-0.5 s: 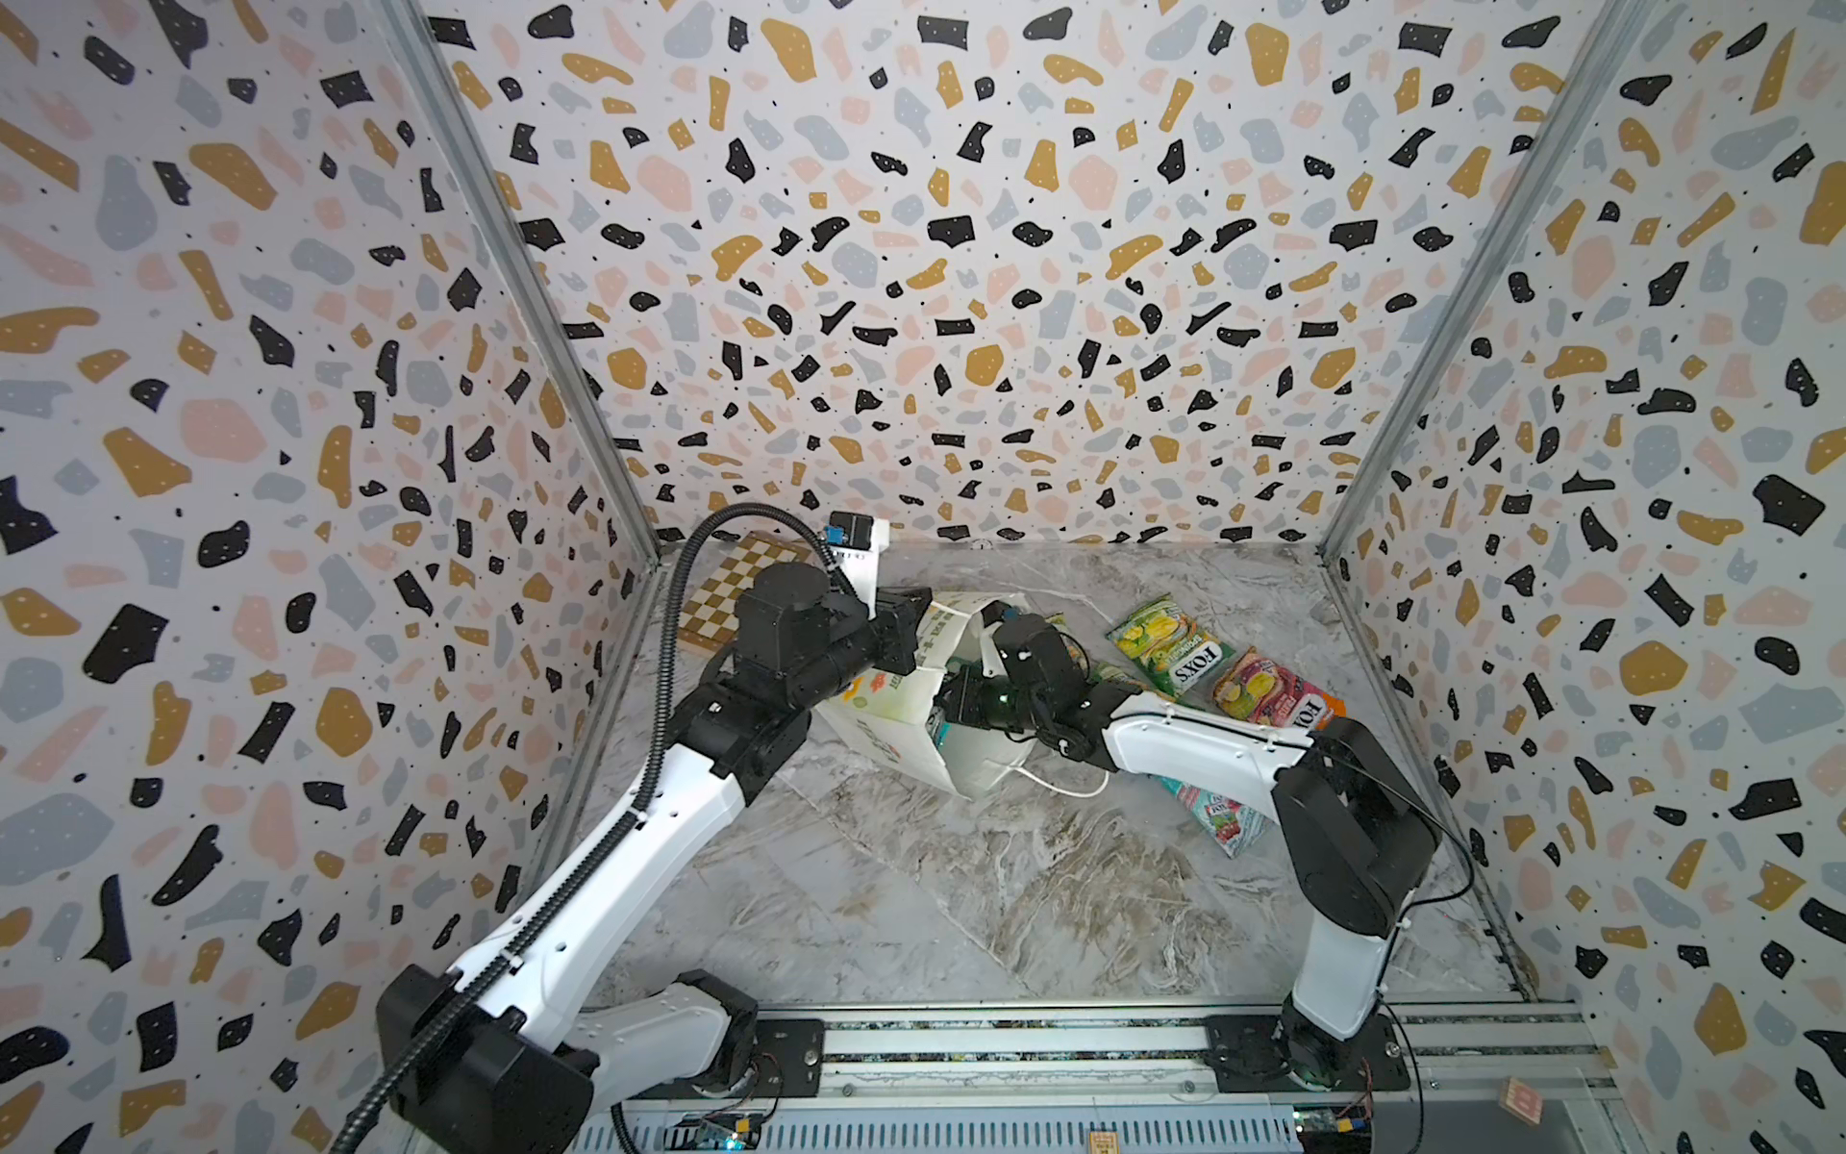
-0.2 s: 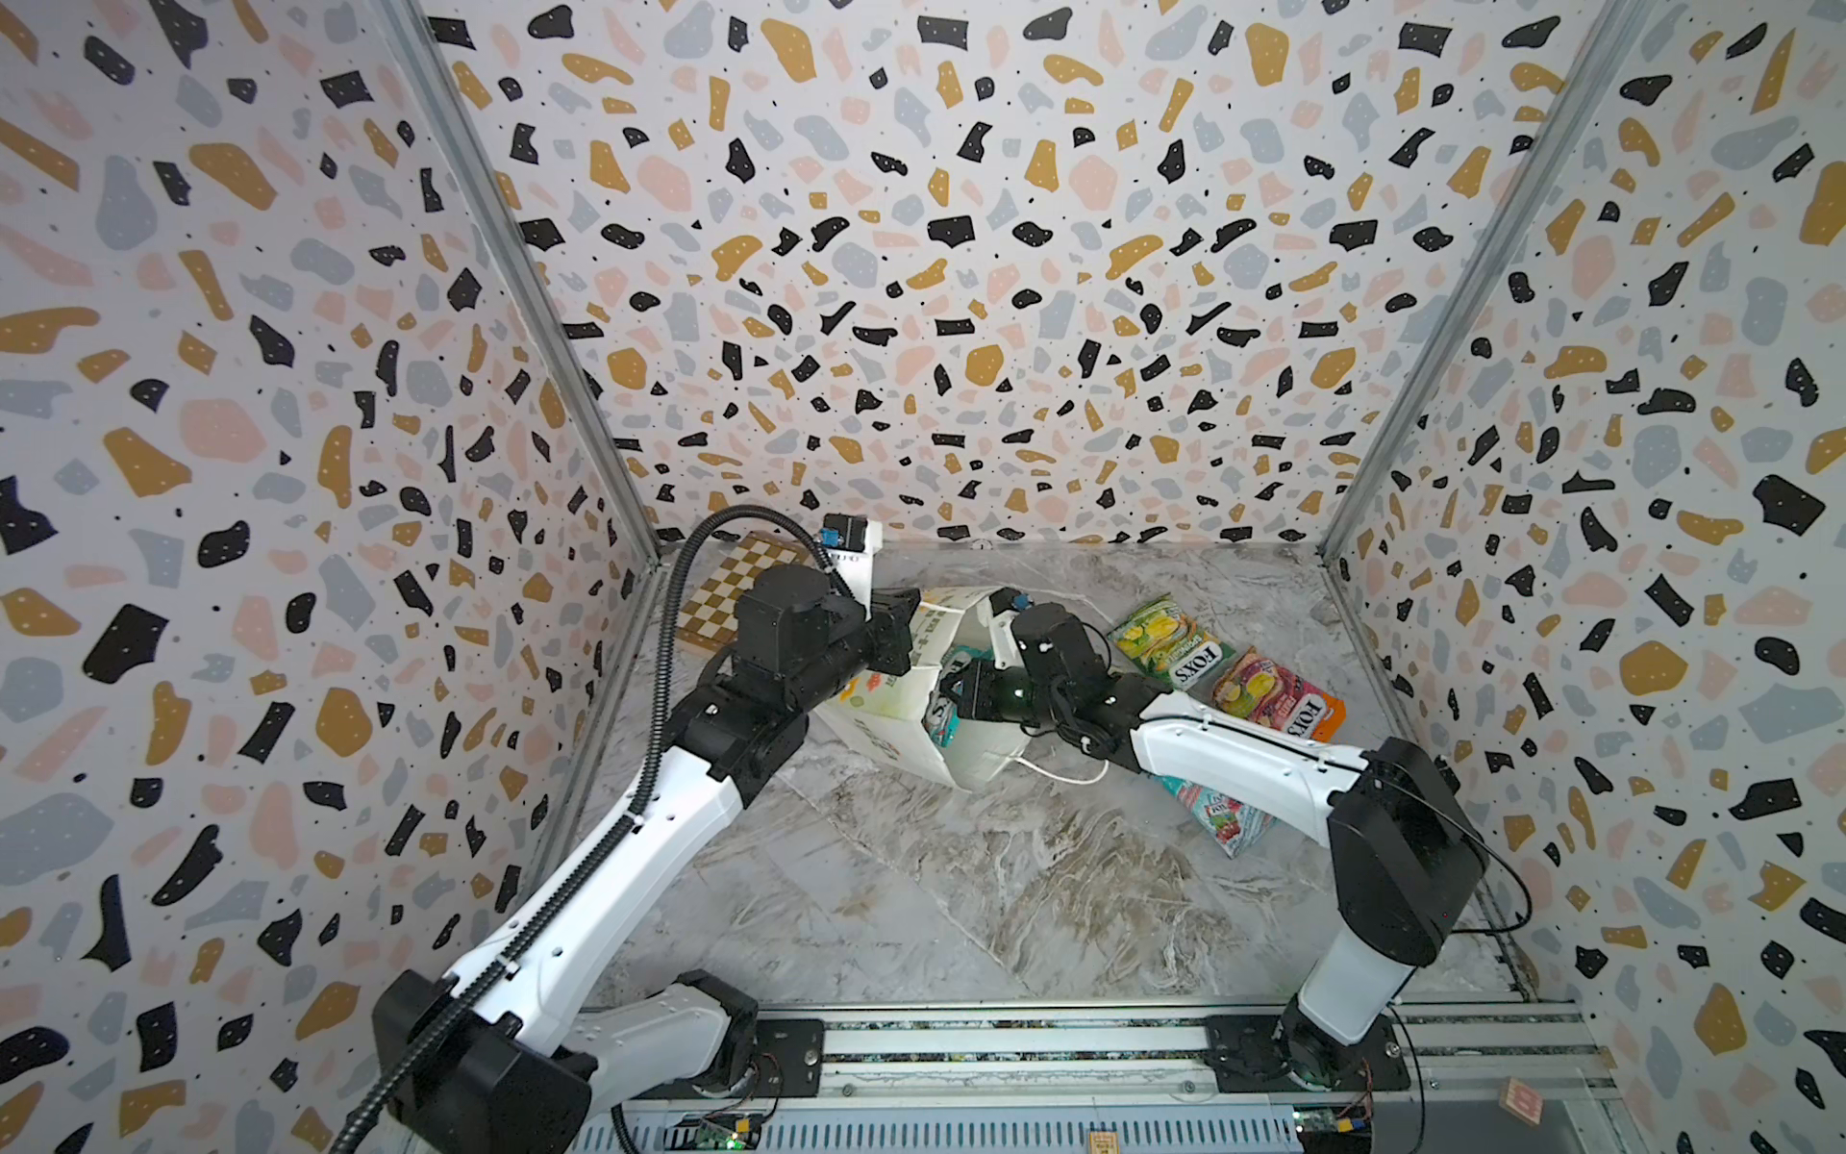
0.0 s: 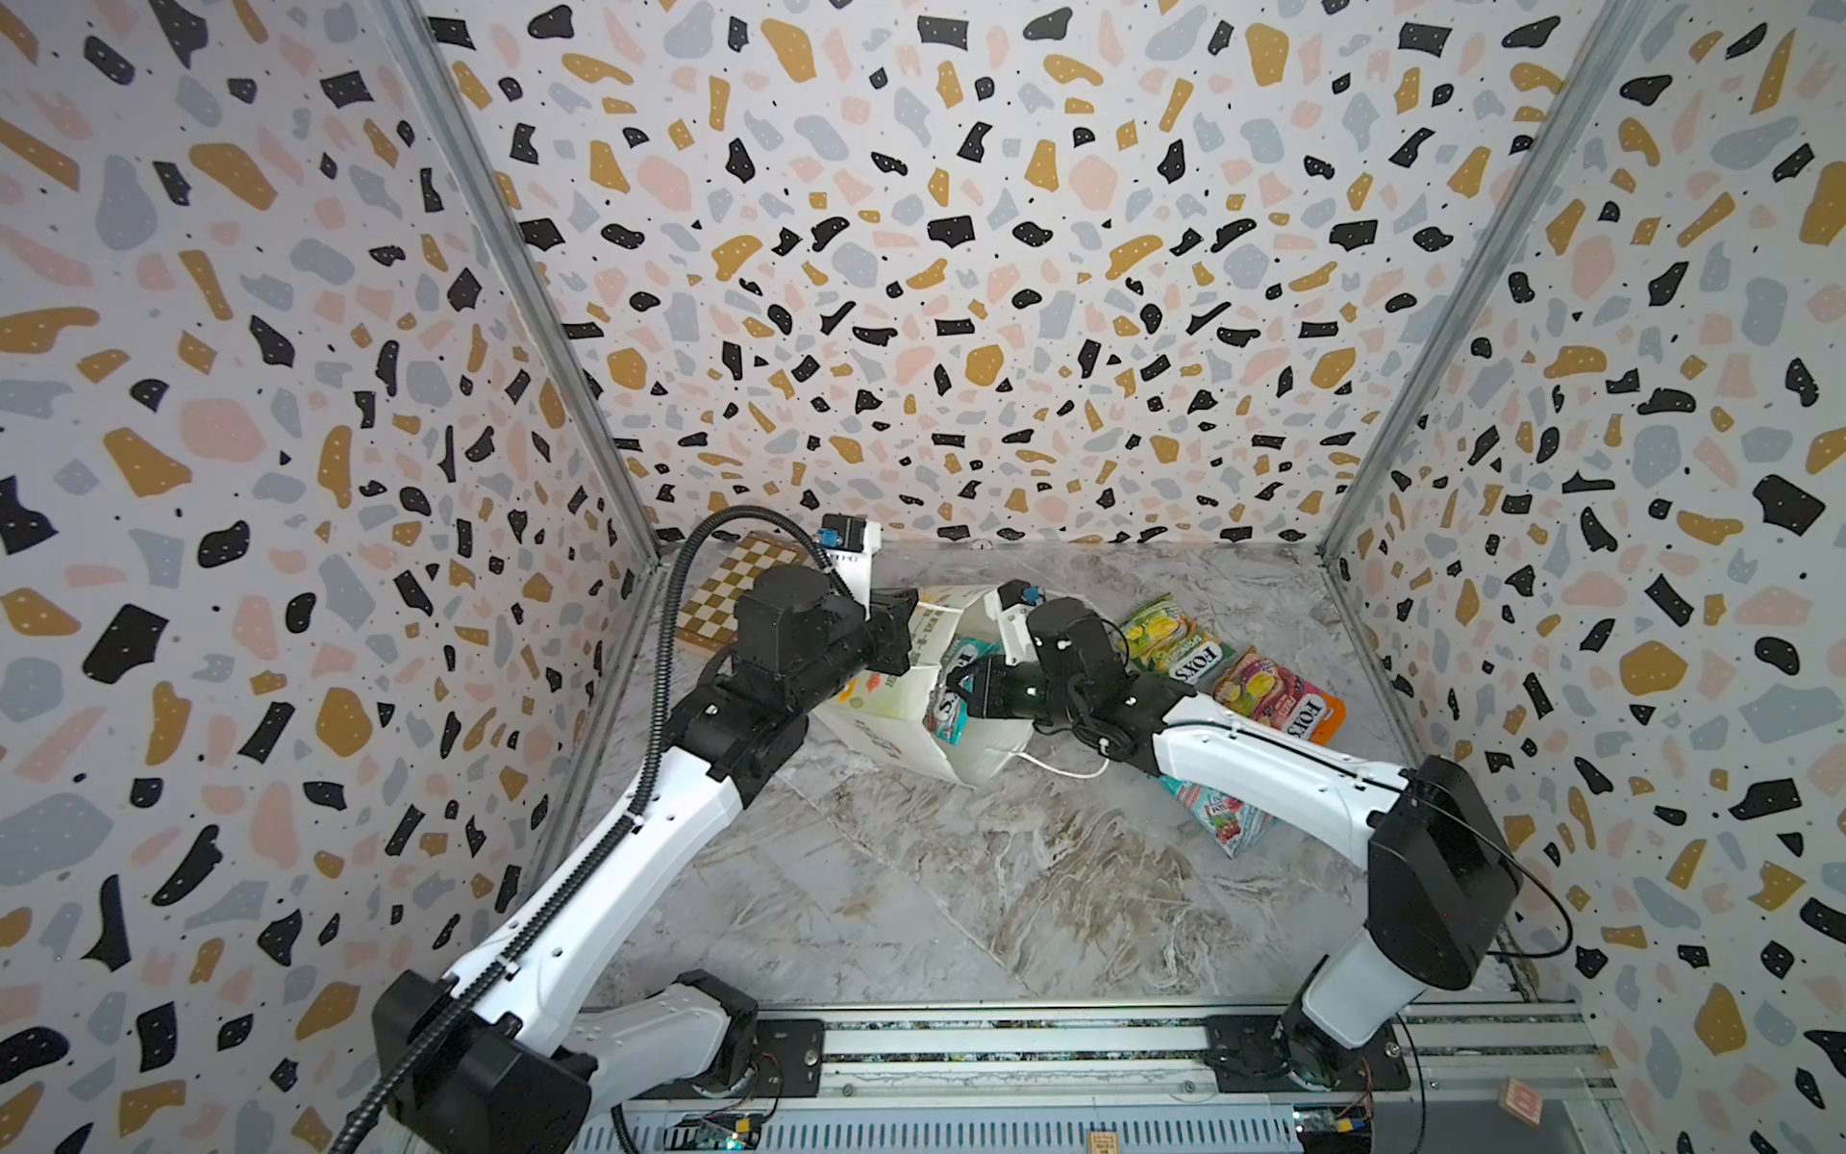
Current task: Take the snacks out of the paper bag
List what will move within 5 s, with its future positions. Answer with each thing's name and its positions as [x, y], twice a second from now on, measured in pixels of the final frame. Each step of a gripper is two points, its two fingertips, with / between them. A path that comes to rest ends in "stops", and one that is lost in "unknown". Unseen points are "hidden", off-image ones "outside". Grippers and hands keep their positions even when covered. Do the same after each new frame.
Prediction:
teal candy packet: [955, 695] [1015, 664] [1075, 632] [1147, 647] [1153, 724] [1104, 776] [1090, 795] [1086, 809] [1092, 818] stops
robot's left gripper: [915, 595]/[916, 595] [904, 594]/[905, 594] [900, 594]/[901, 594] [896, 594]/[898, 594] [893, 595]/[895, 595] [890, 595]/[892, 595] [890, 595]/[891, 595] [890, 595]/[892, 595] [891, 595]/[892, 596] [895, 593]/[897, 593] [902, 551]/[904, 551]
robot's right gripper: [948, 681]/[949, 682] [983, 669]/[983, 669] [1065, 635]/[1066, 635] [1153, 641]/[1154, 641] [1131, 715]/[1132, 715] [1100, 761]/[1101, 761] [1094, 788]/[1094, 788] [1098, 794]/[1124, 794] [1108, 809]/[1149, 806] [1117, 798]/[1173, 793] [1141, 773]/[1199, 774]

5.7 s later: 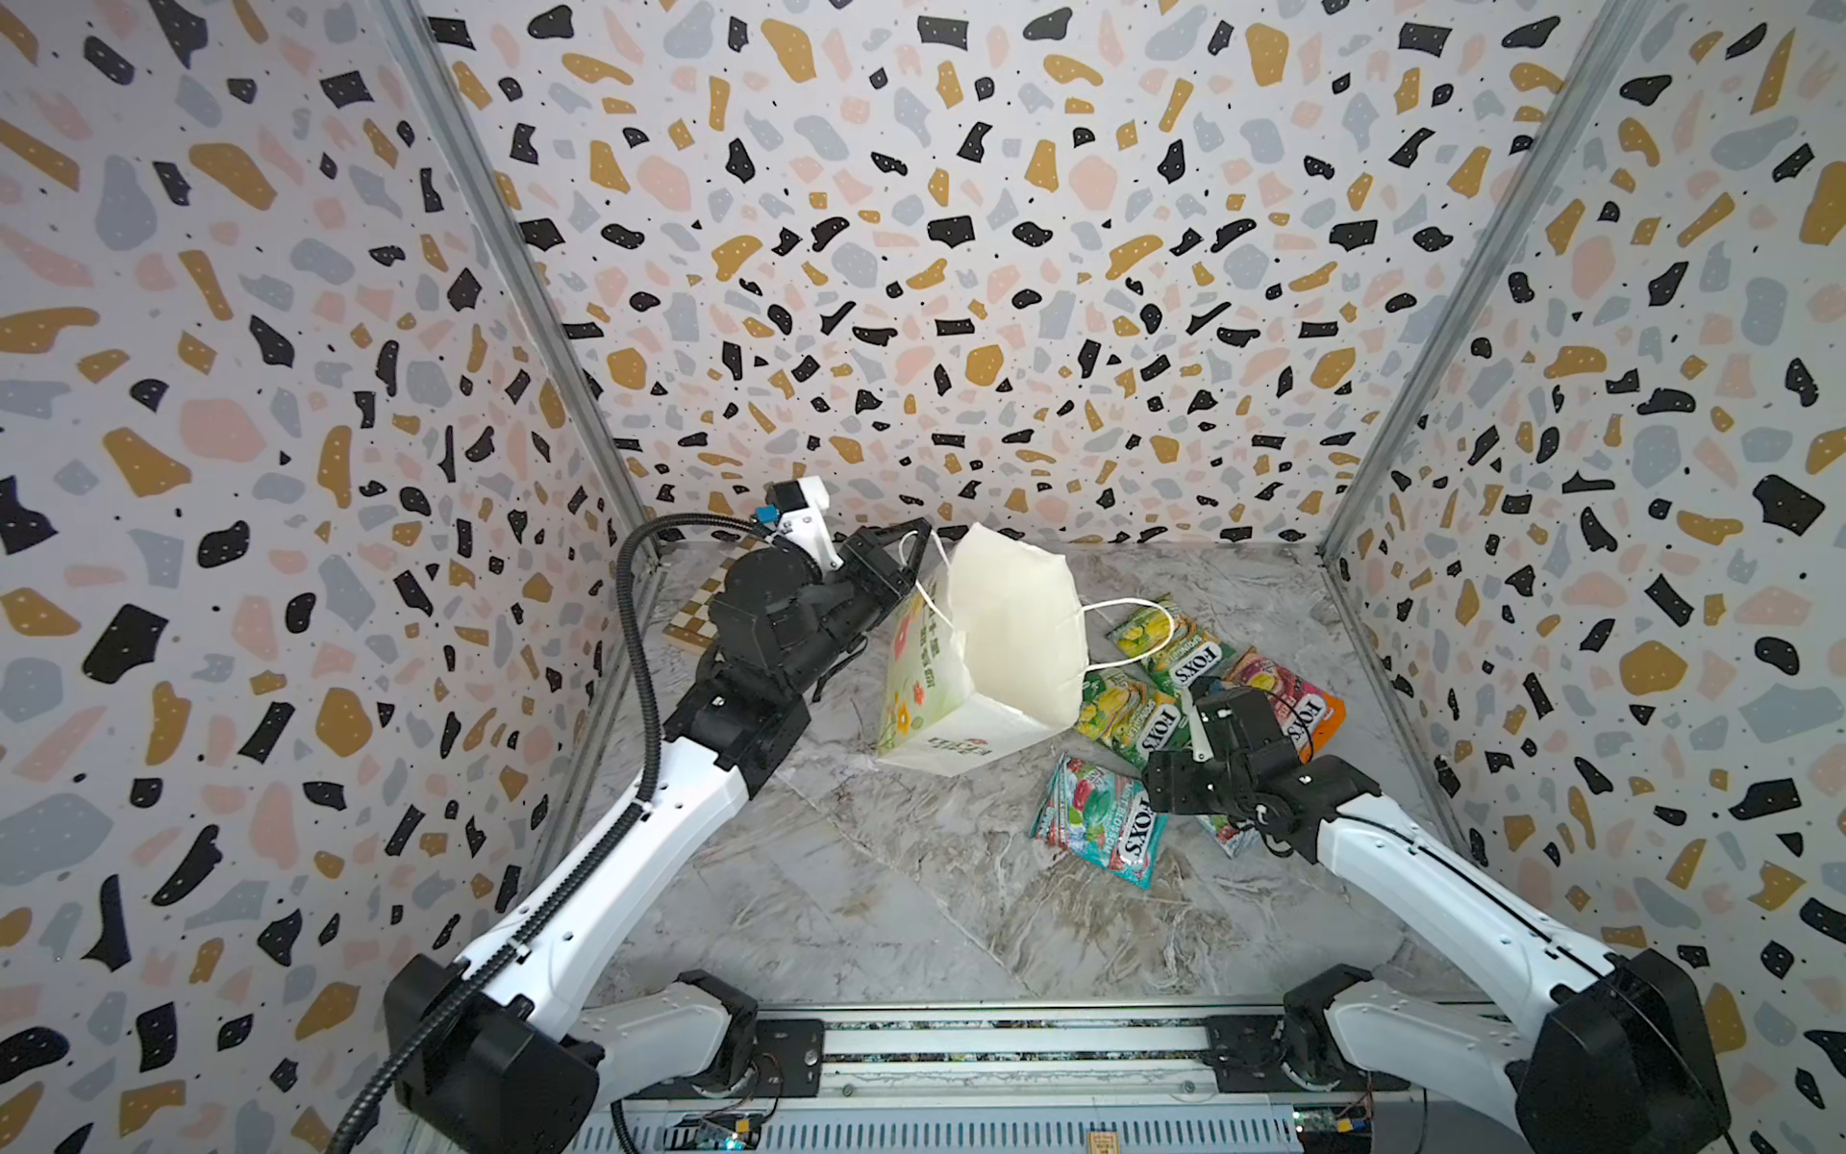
white paper bag: [978, 655] [949, 690] [923, 687] [876, 690] [852, 692] stops
robot's left gripper: [926, 526]/[927, 525] [876, 559]/[877, 559] [827, 575]/[827, 574] [776, 592]/[791, 585] [696, 593]/[773, 571] [582, 601]/[676, 557] [544, 704]/[619, 636] [616, 765]/[679, 707] [650, 737]/[724, 703] [673, 718]/[750, 699] [684, 717]/[761, 703]
robot's right gripper: [1143, 773]/[1200, 775] [1143, 777]/[1200, 779] [1142, 775]/[1199, 777] [1141, 776]/[1198, 778] [1146, 770]/[1203, 773] [1200, 732]/[1261, 748] [1292, 715]/[1349, 748] [1311, 730]/[1365, 766] [1298, 719]/[1359, 746] [1246, 704]/[1310, 714] [1220, 705]/[1287, 707]

